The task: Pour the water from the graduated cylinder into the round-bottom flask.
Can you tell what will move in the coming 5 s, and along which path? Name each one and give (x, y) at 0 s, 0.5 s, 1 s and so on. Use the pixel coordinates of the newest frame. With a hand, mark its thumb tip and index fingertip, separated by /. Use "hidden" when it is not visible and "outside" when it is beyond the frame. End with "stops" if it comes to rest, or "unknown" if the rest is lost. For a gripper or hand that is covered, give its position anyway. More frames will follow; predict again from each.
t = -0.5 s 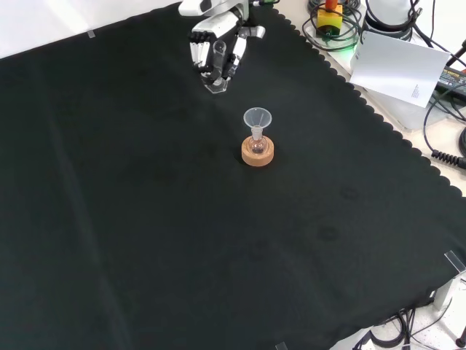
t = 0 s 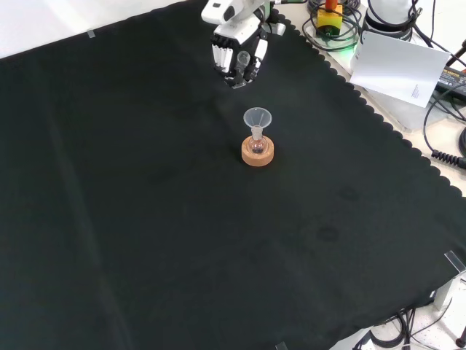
clear graduated cylinder: (240, 70) (244, 73) (247, 77) (248, 80) (247, 81) (246, 82) stops
white five-fingered robot hand: (249, 78)/(230, 77) (253, 77)/(234, 81) (257, 77)/(237, 85) (259, 80)/(240, 89) (259, 82)/(240, 91) (259, 83)/(239, 92) (257, 84)/(236, 93) stops

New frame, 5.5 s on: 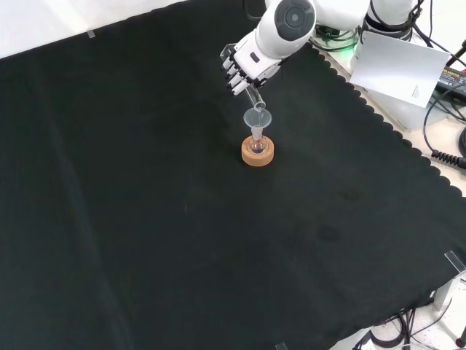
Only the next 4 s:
clear graduated cylinder: (245, 80) (245, 79) (244, 76) (243, 75) (243, 74) (245, 77) (243, 75) (242, 73) (240, 72)
white five-fingered robot hand: (257, 85)/(234, 93) (257, 83)/(234, 92) (256, 80)/(233, 89) (255, 79)/(232, 89) (255, 79)/(232, 88) (256, 81)/(234, 90) (255, 79)/(232, 89) (255, 75)/(232, 84) (255, 73)/(233, 81)

